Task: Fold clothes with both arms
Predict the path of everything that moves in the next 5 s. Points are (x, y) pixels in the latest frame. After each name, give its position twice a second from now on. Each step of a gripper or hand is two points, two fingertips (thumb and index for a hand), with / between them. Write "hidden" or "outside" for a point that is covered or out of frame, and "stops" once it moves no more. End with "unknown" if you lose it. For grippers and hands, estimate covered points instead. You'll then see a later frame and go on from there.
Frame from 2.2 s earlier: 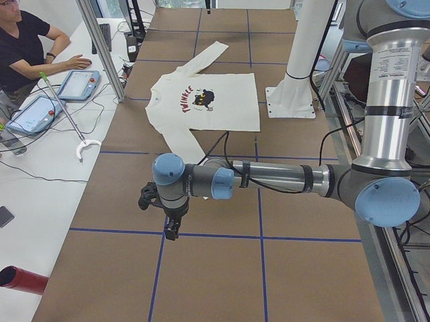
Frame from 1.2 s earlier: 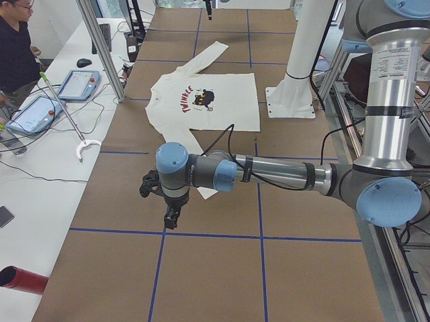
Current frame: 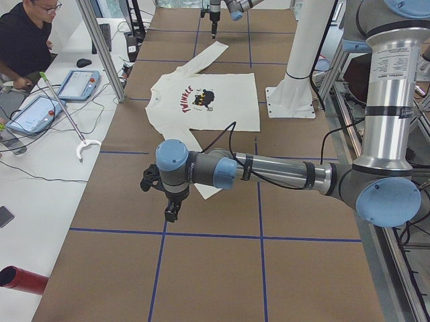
hand on the left: (30, 81)/(32, 87) (36, 75)/(39, 80) (43, 69)/(46, 73) outside outside outside outside outside outside outside outside
hand on the right: (50, 43)/(52, 48) (49, 51)/(52, 55) (49, 59)/(52, 62) outside outside outside outside outside outside outside outside
robot's left gripper: (175, 218)/(185, 196) (175, 218)/(185, 196) (174, 218)/(184, 196) (175, 218)/(185, 196) (175, 218)/(185, 196) (173, 217)/(184, 195) (173, 216)/(183, 195) (172, 216)/(183, 194) (172, 215)/(183, 194) (182, 210)/(191, 190) (199, 202)/(203, 183)
robot's right gripper: (214, 40)/(215, 36) (216, 43)/(217, 39) (216, 44)/(217, 40) (217, 44)/(217, 43) (214, 44)/(214, 44) (200, 62)/(200, 62) (182, 85)/(182, 85) (184, 106)/(184, 106) (186, 114)/(188, 111) (191, 104)/(197, 100) (189, 74)/(195, 71)

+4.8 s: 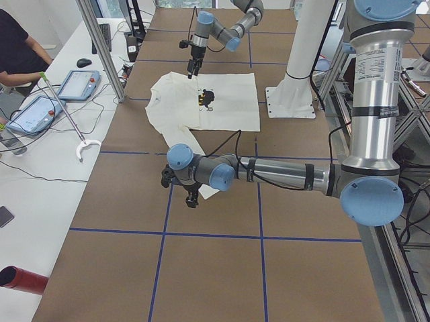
robot's left gripper: (194, 205)/(199, 185) (205, 201)/(207, 184) (207, 205)/(209, 190) (209, 203)/(211, 190) (210, 201)/(212, 191) (210, 193)/(210, 193) (208, 171)/(208, 170) (200, 112)/(200, 111) (185, 76)/(185, 76) (189, 72)/(189, 72) (193, 68)/(193, 66)
robot's right gripper: (190, 84)/(196, 81) (191, 61)/(196, 58) (194, 58)/(198, 55) (194, 57)/(198, 55) (194, 57)/(198, 55) (194, 56)/(198, 54) (195, 56)/(199, 53) (197, 54)/(201, 52) (198, 48)/(203, 46) (198, 43)/(203, 40) (199, 43)/(203, 40)

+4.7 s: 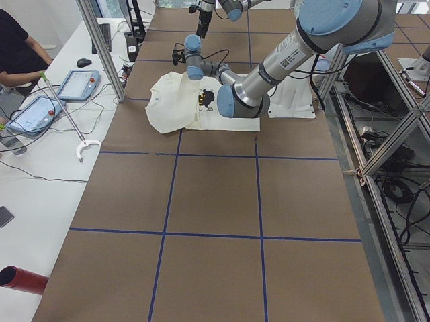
robot's left gripper: (191, 71)/(191, 70) (194, 65)/(194, 62) (198, 74)/(197, 65) (197, 95)/(197, 86) (197, 101)/(197, 92) (198, 102)/(197, 92) (198, 102)/(198, 92) (198, 103)/(198, 92) (198, 102)/(198, 92) (216, 107)/(214, 98) (248, 120)/(243, 112)
robot's right gripper: (198, 43)/(203, 40) (199, 45)/(203, 41) (203, 58)/(207, 55) (223, 73)/(228, 68) (238, 79)/(243, 74) (245, 78)/(250, 73) (248, 78)/(253, 73) (250, 78)/(254, 74) (254, 77)/(254, 76) (255, 73)/(255, 73) (257, 73)/(257, 73)

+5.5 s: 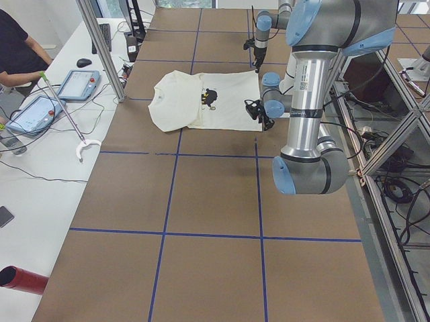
cream long-sleeved shirt: (205, 101) (205, 101) (205, 101) (205, 100) (205, 99) (204, 101) (202, 103) (198, 103) (193, 103) (189, 103) (188, 103)
robot's left gripper: (265, 130)/(260, 123) (267, 132)/(262, 125) (264, 132)/(259, 126) (262, 131)/(260, 127) (261, 121)/(261, 121) (273, 107)/(272, 107) (261, 104)/(261, 104) (215, 105)/(215, 105) (183, 116)/(183, 115) (173, 126)/(173, 126) (171, 130)/(171, 126)
robot's right gripper: (257, 74)/(257, 73) (256, 73)/(257, 73) (256, 73)/(257, 73) (256, 73)/(256, 73) (256, 73)/(256, 73) (257, 68)/(257, 67) (248, 63)/(248, 63) (214, 63)/(214, 63) (186, 64)/(186, 64) (177, 72)/(177, 72) (174, 75)/(175, 74)

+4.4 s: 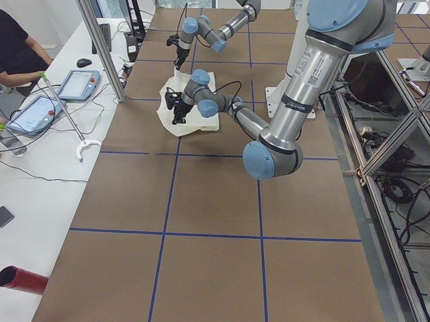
cream long-sleeved shirt: (189, 103) (188, 103) (188, 104) (188, 104) (188, 104) (188, 104) (194, 102) (205, 97) (217, 92) (223, 89) (223, 89)
robot's left gripper: (173, 125)/(173, 125) (171, 130)/(171, 128) (174, 116)/(173, 111) (180, 113)/(179, 106) (181, 114)/(179, 107) (180, 115)/(179, 108) (180, 115)/(179, 109) (181, 112)/(180, 105) (184, 105)/(183, 98) (195, 98)/(193, 91) (212, 103)/(209, 95)
robot's right gripper: (177, 71)/(178, 71) (174, 74)/(175, 74) (180, 69)/(184, 66) (199, 67)/(205, 65) (206, 75)/(212, 72) (209, 77)/(213, 75) (212, 73)/(212, 73) (224, 65)/(224, 65) (251, 64)/(251, 64) (265, 67)/(267, 65) (252, 67)/(257, 63)

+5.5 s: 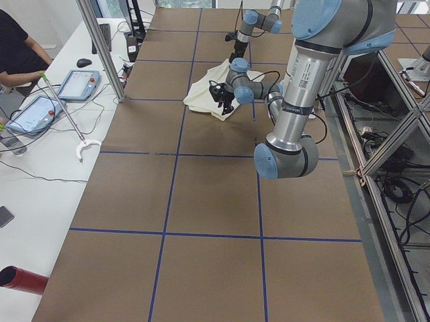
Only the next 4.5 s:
cream long-sleeved shirt: (223, 89) (223, 90) (223, 90) (223, 90) (216, 95) (208, 99) (201, 104) (198, 108) stops
robot's left gripper: (223, 116)/(219, 109) (226, 119)/(223, 112) (228, 120)/(225, 115) (225, 118)/(225, 117) (218, 113)/(218, 113) (201, 116)/(201, 116) (166, 118)/(166, 118) (163, 111)/(162, 109) (173, 109)/(173, 103) (174, 109)/(174, 104)
robot's right gripper: (229, 69)/(235, 66) (225, 69)/(231, 65) (224, 69)/(230, 65) (224, 69)/(230, 65) (224, 69)/(230, 65) (223, 71)/(229, 67) (223, 73)/(229, 70) (222, 77)/(228, 74) (220, 90)/(225, 86) (227, 96)/(228, 92)

